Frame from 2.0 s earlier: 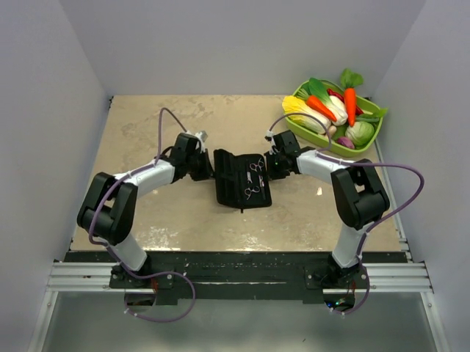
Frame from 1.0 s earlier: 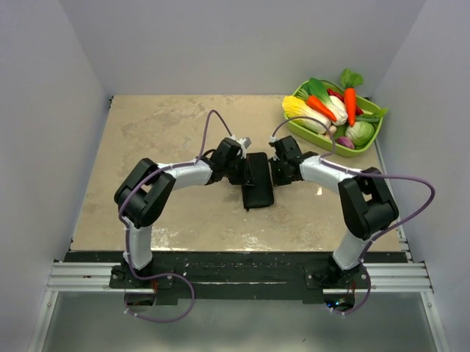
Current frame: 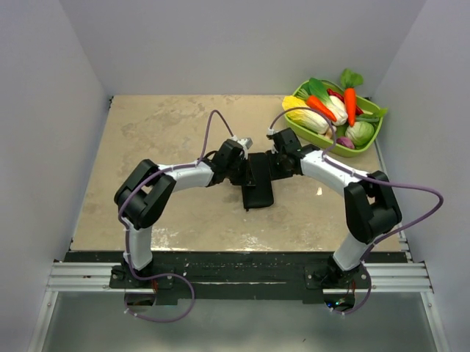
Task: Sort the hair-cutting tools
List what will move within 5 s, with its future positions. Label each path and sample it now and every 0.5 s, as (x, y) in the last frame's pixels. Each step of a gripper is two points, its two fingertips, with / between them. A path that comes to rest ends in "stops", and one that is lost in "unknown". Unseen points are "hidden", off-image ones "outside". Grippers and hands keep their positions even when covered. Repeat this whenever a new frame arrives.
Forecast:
black zippered tool case: (258, 180) (254, 175) (251, 169) (248, 163) (244, 157) (241, 151) (238, 145) (234, 139) (231, 133) (227, 128) (224, 122)
robot's left gripper: (255, 184)/(255, 184) (255, 184)/(255, 184) (251, 185)/(255, 185) (228, 177)/(240, 176) (239, 193)/(249, 191) (247, 182)/(257, 179) (255, 177)/(258, 176) (251, 170)/(255, 169) (241, 127)/(245, 127) (230, 113)/(235, 112) (221, 113)/(226, 110)
robot's right gripper: (271, 178)/(277, 176) (270, 180)/(276, 179) (270, 183)/(275, 182) (269, 183)/(275, 182) (270, 183)/(275, 182) (270, 183)/(275, 182) (270, 183)/(275, 182) (269, 165)/(274, 164) (273, 100)/(274, 100) (247, 126)/(251, 122) (247, 163)/(250, 163)

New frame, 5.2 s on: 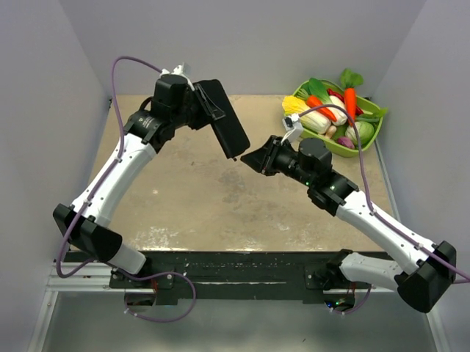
black zippered tool case: (222, 119) (222, 118) (222, 117) (222, 116) (221, 115) (221, 113) (221, 112) (220, 111) stops
robot's left gripper: (218, 116)/(223, 113) (214, 115)/(219, 112) (213, 115)/(219, 111) (213, 115)/(219, 112) (213, 115)/(219, 112) (213, 115)/(218, 112) (212, 114)/(217, 111) (217, 118)/(221, 115) (219, 127)/(224, 123) (220, 123)/(225, 120) (218, 132)/(223, 129)
robot's right gripper: (242, 157)/(245, 157) (232, 156)/(234, 156) (239, 156)/(244, 157) (235, 158)/(239, 159) (229, 157)/(233, 157) (226, 157)/(228, 157) (227, 158)/(227, 158) (227, 166)/(227, 166) (224, 176)/(224, 176) (224, 174)/(224, 174) (217, 183)/(217, 183)

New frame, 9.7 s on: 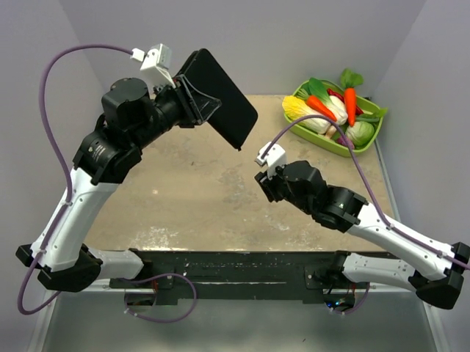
black zippered tool case: (217, 98) (217, 102) (218, 106) (218, 109) (219, 113) (219, 116) (220, 120) (220, 124) (221, 127) (222, 131) (222, 134)
robot's left gripper: (213, 101)/(219, 100) (219, 99)/(225, 99) (220, 136)/(224, 135) (231, 140)/(232, 139) (232, 150)/(233, 148) (234, 154)/(235, 152) (233, 153)/(234, 151) (233, 153)/(234, 151) (234, 153)/(235, 151) (233, 140)/(234, 138) (232, 135)/(233, 134)
robot's right gripper: (260, 180)/(270, 171) (272, 147)/(286, 144) (284, 125)/(291, 130) (271, 147)/(269, 155) (272, 143)/(269, 150) (260, 147)/(257, 147) (254, 149)/(254, 146) (248, 153)/(249, 150) (246, 156)/(246, 157) (246, 145)/(245, 145) (232, 141)/(231, 141)

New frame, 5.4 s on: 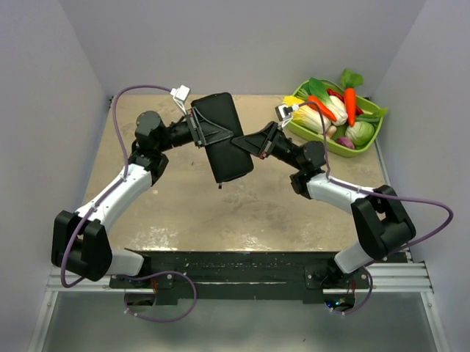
black zippered tool case: (222, 137) (221, 137) (220, 137) (219, 136) (217, 136) (216, 136) (215, 135) (214, 135) (212, 135) (211, 134) (209, 134)
robot's left gripper: (232, 134)/(233, 133) (235, 125)/(237, 124) (220, 123)/(223, 121) (215, 123)/(219, 120) (215, 123)/(219, 120) (215, 123)/(219, 120) (213, 123)/(217, 120) (208, 129)/(213, 126) (213, 128)/(217, 125) (215, 124)/(220, 121) (210, 131)/(215, 129)
robot's right gripper: (232, 140)/(231, 140) (239, 155)/(245, 150) (241, 166)/(247, 163) (229, 167)/(233, 167) (221, 168)/(223, 169) (219, 168)/(219, 168) (214, 170)/(214, 170) (210, 177)/(210, 177) (220, 175)/(220, 175) (229, 169)/(229, 169) (211, 182)/(211, 182)

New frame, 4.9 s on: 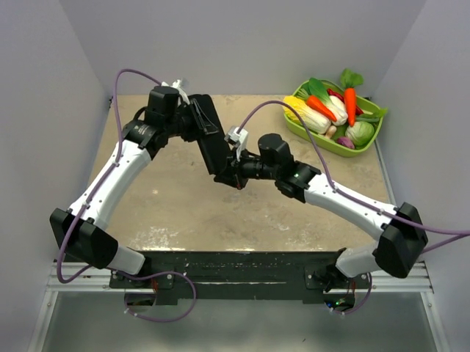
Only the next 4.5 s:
black zippered tool case: (210, 134) (198, 132) (194, 133) (201, 138) (211, 127) (215, 125) (215, 119) (213, 108) (210, 105) (207, 104)
robot's left gripper: (212, 130)/(217, 128) (199, 134)/(205, 132) (188, 127)/(194, 125) (201, 133)/(207, 132) (214, 120)/(219, 118) (220, 117)/(225, 115) (215, 128)/(220, 127) (213, 104)/(218, 103) (210, 90)/(216, 89) (207, 98)/(213, 96)
robot's right gripper: (214, 180)/(214, 180) (201, 185)/(201, 185) (193, 182)/(193, 182) (204, 189)/(204, 189) (219, 171)/(219, 171) (228, 169)/(228, 169) (209, 186)/(209, 186) (192, 202)/(192, 202) (240, 204)/(251, 194) (233, 169)/(247, 160)

